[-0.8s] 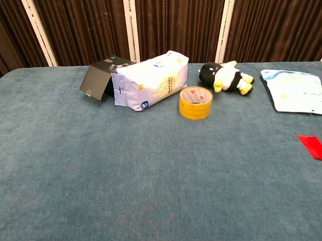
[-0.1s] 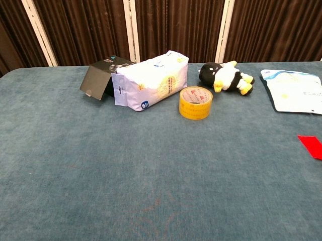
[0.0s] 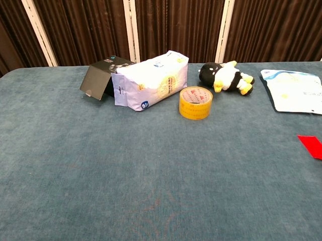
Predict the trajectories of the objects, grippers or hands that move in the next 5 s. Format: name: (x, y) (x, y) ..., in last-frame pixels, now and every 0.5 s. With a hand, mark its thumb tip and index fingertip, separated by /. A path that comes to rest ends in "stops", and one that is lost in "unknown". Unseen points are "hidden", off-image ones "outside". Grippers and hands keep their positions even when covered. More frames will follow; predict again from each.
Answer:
black robot hand: outside (321, 151)/(319, 97) (317, 161)/(314, 109) (315, 165)/(312, 112) (318, 162)/(315, 109) (317, 159)/(315, 113) (316, 158)/(311, 119) (314, 157)/(308, 124) (314, 156)/(306, 127) (314, 155)/(306, 129) (317, 148)/(309, 121)

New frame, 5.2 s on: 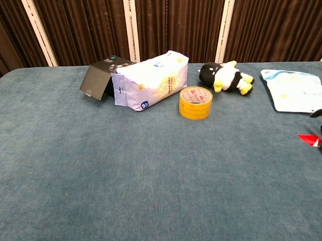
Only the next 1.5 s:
red tape strip: (311, 141) (315, 130) (310, 108) (312, 75)
black robot hand: (319, 144)/(310, 116) (321, 124)/(316, 97) (321, 103)/(315, 77) outside

